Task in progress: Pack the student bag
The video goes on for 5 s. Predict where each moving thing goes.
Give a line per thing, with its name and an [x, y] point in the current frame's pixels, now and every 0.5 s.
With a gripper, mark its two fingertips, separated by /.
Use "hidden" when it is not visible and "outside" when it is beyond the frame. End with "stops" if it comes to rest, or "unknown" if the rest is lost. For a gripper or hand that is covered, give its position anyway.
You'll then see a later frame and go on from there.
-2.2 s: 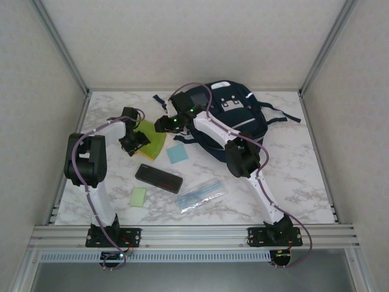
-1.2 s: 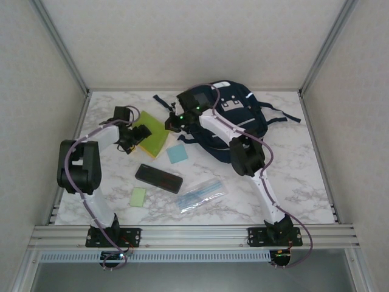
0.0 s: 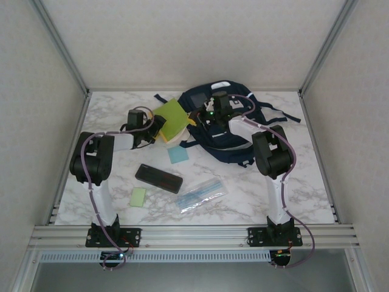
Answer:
green notebook with yellow spine: [171, 121] [173, 121] [166, 116] [157, 107] [190, 108] [245, 106] [284, 119] [285, 126] [285, 126] [284, 130] [284, 131]
left gripper: [156, 139]/[164, 122] [159, 132]/[163, 123] [155, 124]/[158, 118] [150, 116]/[151, 112] [170, 116]/[173, 109] [209, 125]/[214, 116] [236, 149]/[243, 143] [234, 154]/[241, 149] [230, 148]/[236, 144] [228, 144]/[235, 140] [233, 144]/[238, 142]
right gripper: [189, 121]/[190, 118] [195, 125]/[191, 116] [191, 129]/[182, 114] [171, 132]/[167, 119] [197, 124]/[195, 118] [249, 121]/[248, 117] [281, 132]/[282, 129] [281, 139]/[282, 136] [281, 140]/[282, 136] [281, 143]/[282, 139] [280, 144]/[281, 141]

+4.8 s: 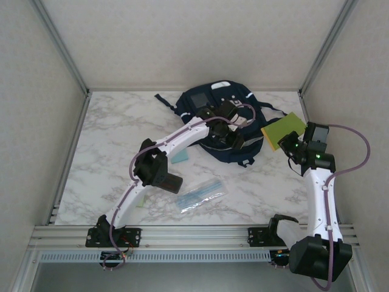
green notebook with yellow spine: [284, 131] [283, 131] [280, 130] [277, 132] [262, 131] [237, 123] [235, 121] [233, 125] hidden hidden hidden
left gripper: [235, 148]/[240, 145] [231, 139]/[236, 137] [228, 129]/[232, 127] [227, 116]/[231, 114] [228, 107]/[232, 105] [232, 107]/[235, 104] [234, 108]/[238, 105] [221, 111]/[227, 105] [189, 118]/[201, 107] [174, 123]/[186, 112] [179, 123]/[187, 115]
right gripper: [280, 144]/[281, 141] [280, 145]/[281, 141] [278, 144]/[279, 140] [275, 145]/[276, 141] [261, 143]/[263, 140] [237, 134]/[238, 129] [237, 134]/[234, 125] [244, 141]/[234, 127] [240, 141]/[233, 132] [231, 143]/[226, 137] [230, 151]/[227, 146]

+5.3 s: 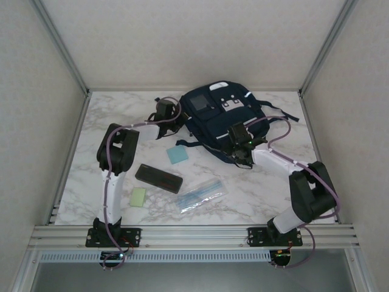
navy blue backpack: [226, 120] [221, 120] [224, 117] [225, 117] [224, 117] [225, 119] [226, 122] [224, 123] [221, 123] [220, 123] [218, 121]
left gripper: [182, 123]/[187, 117] [182, 126]/[186, 122] [185, 125]/[189, 121] [185, 125]/[190, 121] [185, 126]/[189, 122] [186, 125]/[190, 120] [187, 122]/[191, 117] [186, 124]/[196, 114] [189, 154]/[204, 143] [189, 147]/[199, 142] [180, 128]/[186, 124]
right gripper: [232, 156]/[229, 151] [231, 145]/[228, 140] [198, 148]/[197, 143] [189, 150]/[190, 146] [191, 151]/[192, 148] [200, 156]/[202, 153] [220, 164]/[224, 164] [214, 164]/[219, 165] [209, 162]/[214, 163] [220, 166]/[225, 167] [232, 162]/[237, 162]

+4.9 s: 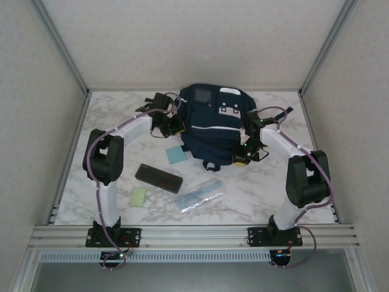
navy blue backpack: [216, 123] [221, 116] [219, 117] [218, 117] [218, 118] [217, 118] [216, 118] [213, 119] stops
left gripper: [178, 133]/[184, 130] [180, 127]/[190, 121] [174, 154]/[195, 140] [189, 155]/[196, 150] [186, 151]/[191, 147] [183, 151]/[187, 147] [180, 149]/[184, 146] [176, 147]/[180, 143] [174, 146]/[179, 142] stops
right gripper: [235, 164]/[240, 164] [221, 157]/[226, 158] [207, 153]/[212, 155] [213, 157]/[218, 158] [229, 162]/[233, 162] [245, 148]/[249, 148] [248, 144]/[251, 143] [241, 134]/[243, 131] [232, 131]/[232, 127] [223, 133]/[223, 129] [217, 139]/[217, 134]

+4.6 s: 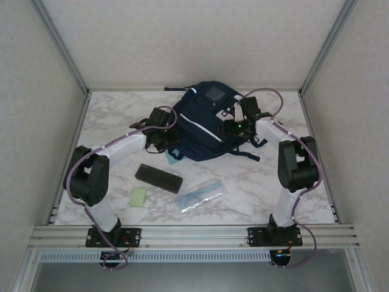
left gripper: [174, 145]/[178, 142] [174, 144]/[178, 140] [175, 141]/[180, 137] [175, 132]/[179, 128] [184, 133]/[189, 130] [200, 142]/[207, 140] [197, 147]/[206, 147] [190, 149]/[200, 150] [186, 148]/[197, 150] [186, 148]/[197, 151] [191, 151]/[200, 152]
right gripper: [221, 134]/[221, 129] [216, 140]/[216, 135] [212, 149]/[212, 144] [234, 139]/[234, 134] [241, 135]/[241, 131] [235, 137]/[235, 133] stops

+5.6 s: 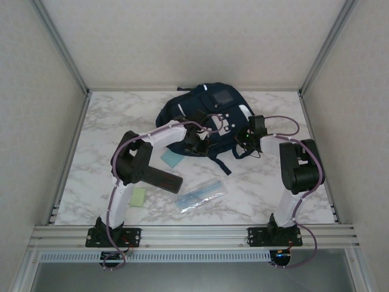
navy blue backpack: [206, 120] [206, 120] [207, 120] [211, 121] [213, 122] stops
left gripper: [196, 153]/[204, 155] [198, 152]/[206, 154] [197, 150]/[206, 152] [193, 147]/[201, 148] [191, 146]/[201, 148] [198, 152]/[212, 155] [205, 155]/[215, 157] [209, 157]/[217, 157] [205, 154]/[220, 157] [206, 153]/[218, 156] [207, 155]/[215, 157]
right gripper: [236, 139]/[236, 135] [236, 139]/[236, 135] [237, 139]/[237, 135] [242, 139]/[242, 135] [245, 139]/[245, 134] stops

